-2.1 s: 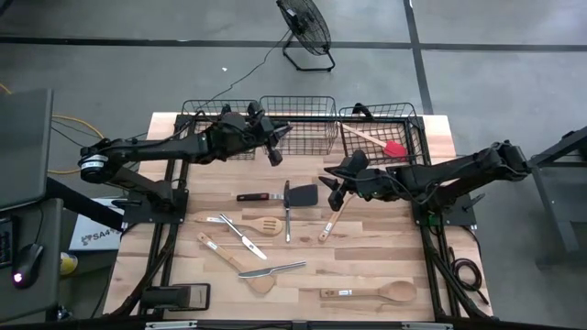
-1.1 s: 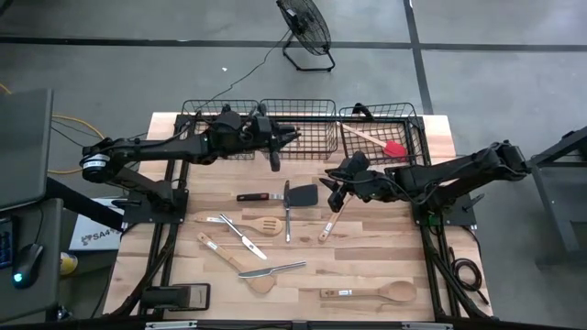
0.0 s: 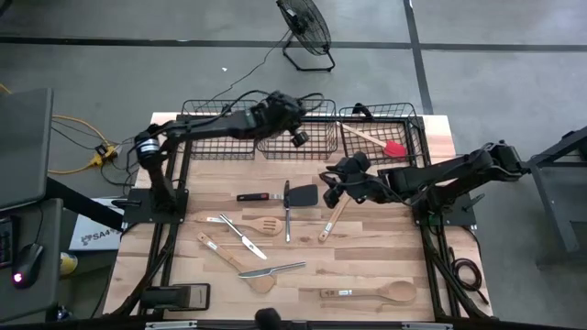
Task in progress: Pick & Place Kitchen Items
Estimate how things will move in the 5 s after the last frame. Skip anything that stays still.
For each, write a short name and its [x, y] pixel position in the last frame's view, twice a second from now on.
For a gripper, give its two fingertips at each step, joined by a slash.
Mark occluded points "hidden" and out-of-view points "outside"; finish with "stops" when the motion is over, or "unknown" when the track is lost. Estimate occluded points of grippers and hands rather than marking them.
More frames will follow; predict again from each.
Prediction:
silver table knife: hidden hidden [290, 130] [288, 134] [287, 138] [288, 142] stops
robot's left gripper: [300, 111]/[301, 113] [305, 116]/[306, 118] [305, 117]/[306, 119] [303, 120]/[304, 122] [305, 121]/[306, 123] [304, 123]/[306, 127] [305, 118]/[307, 123] [299, 125]/[301, 129] [278, 135]/[279, 140] [266, 156]/[266, 159] [255, 171]/[254, 172]
robot's right gripper: [321, 175]/[327, 169] [333, 173]/[340, 168] [342, 165]/[348, 161] [343, 165]/[350, 161] [343, 165]/[349, 161] [343, 165]/[350, 161] [343, 165]/[350, 161] [344, 165]/[350, 161] [344, 167]/[350, 163] [344, 170]/[350, 166] [342, 186]/[348, 181]

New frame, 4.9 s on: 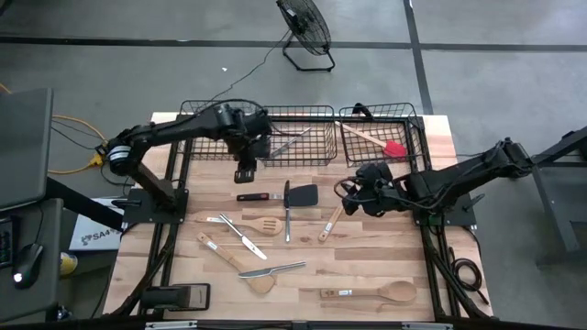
robot's left gripper: [255, 169]/[255, 170] [254, 194]/[253, 196] [272, 208]/[270, 210] [291, 213]/[281, 217] [295, 215]/[286, 217] [297, 209]/[288, 212] [295, 206]/[285, 209] [294, 211]/[285, 213] [291, 213]/[285, 214] [287, 214]/[285, 215] [286, 215]/[284, 216]

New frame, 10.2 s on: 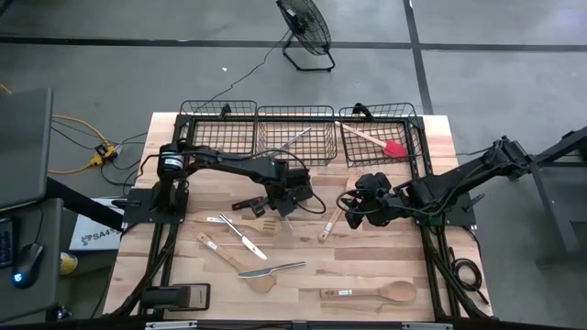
silver table knife: [280, 205] [284, 198] [293, 182] [301, 157] [304, 138] [307, 124] [304, 127] [303, 132] [302, 133] [300, 136] [297, 141]
robot's left gripper: [280, 207]/[280, 207] [286, 200]/[285, 200] [293, 184]/[293, 184] [304, 160]/[304, 160] [304, 130]/[304, 130] [303, 122]/[303, 122] [301, 128]/[301, 128] [302, 132]/[302, 132] [300, 132]/[300, 132] [297, 137]/[297, 137] [296, 142]/[296, 142]

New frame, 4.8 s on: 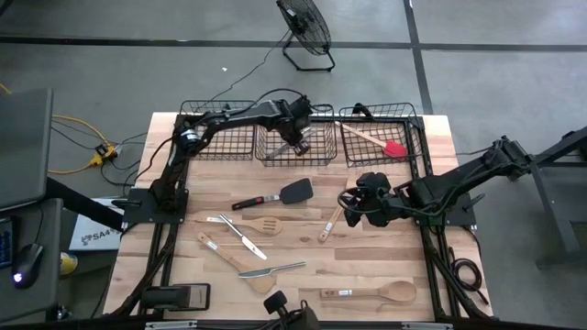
robot's left gripper: [297, 139]/[297, 139] [297, 142]/[297, 142] [296, 138]/[296, 138] [295, 137]/[296, 137] [295, 137]/[295, 137] [295, 137]/[295, 137] [293, 136]/[296, 139] [295, 133]/[296, 134] [296, 134]/[296, 134] [281, 142]/[281, 142] [267, 159]/[267, 159]
robot's right gripper: [341, 196]/[346, 191] [341, 196]/[346, 191] [341, 196]/[346, 191] [341, 196]/[346, 191] [340, 196]/[346, 191] [340, 197]/[346, 191] [340, 197]/[346, 191] [340, 197]/[346, 192] [341, 197]/[346, 192] [344, 202]/[349, 197] [357, 237]/[360, 231]

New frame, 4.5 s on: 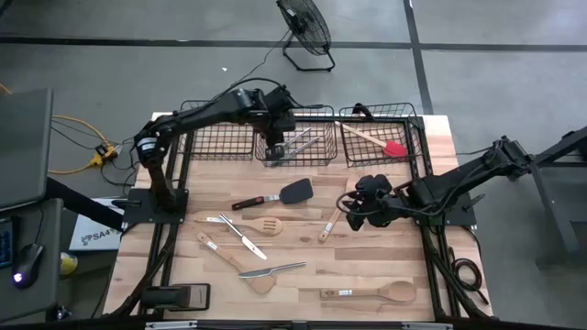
robot's left gripper: [282, 141]/[282, 141] [268, 159]/[268, 159] [252, 168]/[252, 168] [247, 170]/[247, 170] stops
robot's right gripper: [343, 202]/[348, 196] [357, 235]/[360, 228] [361, 275]/[362, 267] [374, 298]/[375, 290] [376, 293]/[376, 284] [372, 296]/[373, 289] [371, 293]/[370, 286] [376, 297]/[374, 282] [374, 292]/[371, 279] [368, 279]/[365, 267] [366, 277]/[367, 268]

